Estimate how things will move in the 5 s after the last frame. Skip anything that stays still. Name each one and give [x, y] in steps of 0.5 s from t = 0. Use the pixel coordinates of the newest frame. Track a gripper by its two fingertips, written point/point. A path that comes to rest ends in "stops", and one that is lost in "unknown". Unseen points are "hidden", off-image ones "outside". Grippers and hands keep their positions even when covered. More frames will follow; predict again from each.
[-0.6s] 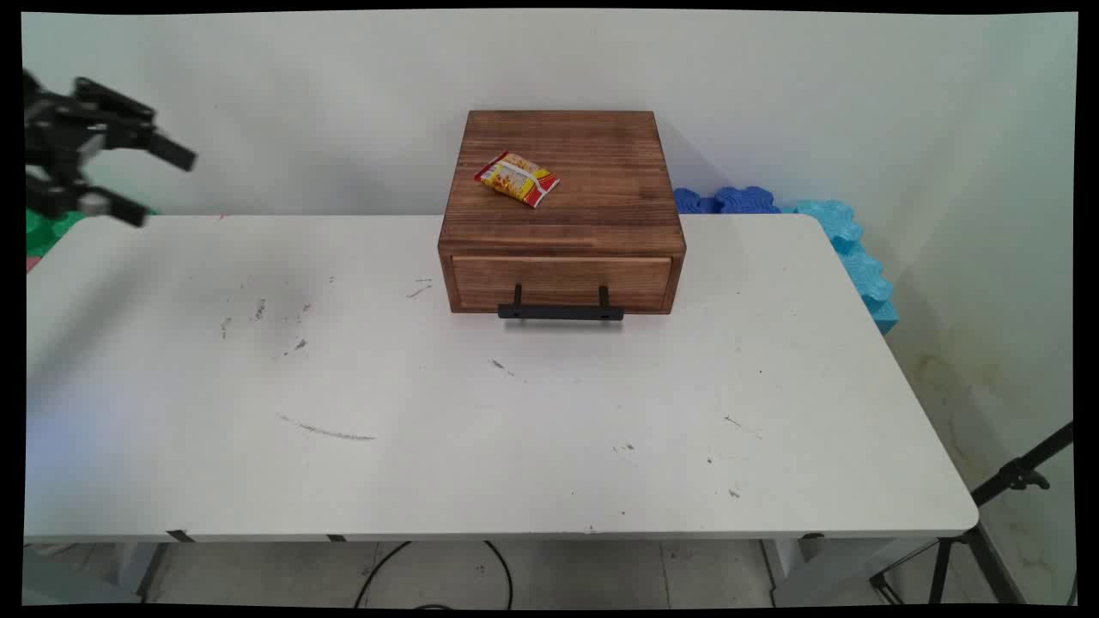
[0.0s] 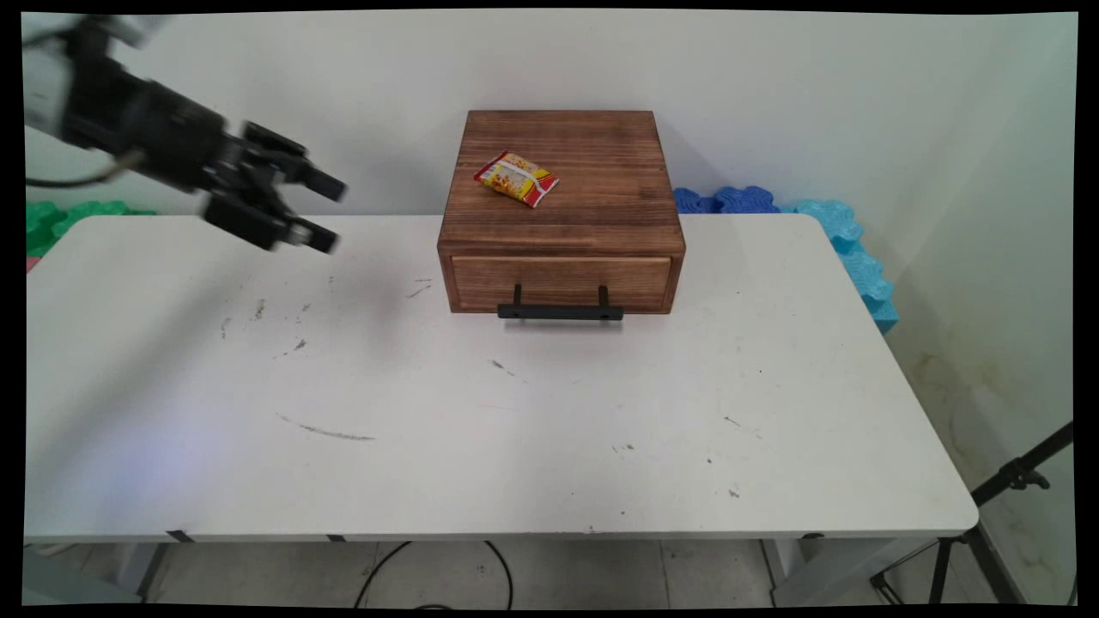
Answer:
wooden drawer with black handle: [561, 283] [561, 283] [561, 283] [561, 283] [561, 283] [561, 285] [561, 288] [562, 298] [564, 312] [565, 326] [567, 347]
blue tissue pack: hidden hidden hidden hidden hidden hidden hidden hidden hidden [553, 292] [551, 319]
small orange and black toy: hidden hidden hidden hidden hidden hidden hidden hidden hidden [556, 263] [556, 287]
black robot gripper: [342, 191]/[331, 244] [422, 224]/[421, 279] [503, 258]/[510, 314] [524, 270]/[529, 327] [545, 283]/[549, 340] [553, 297]/[558, 354] [560, 310]/[565, 369] [558, 337]/[561, 400] [554, 369]/[552, 437] [549, 401]/[544, 475] [548, 439]/[539, 522]

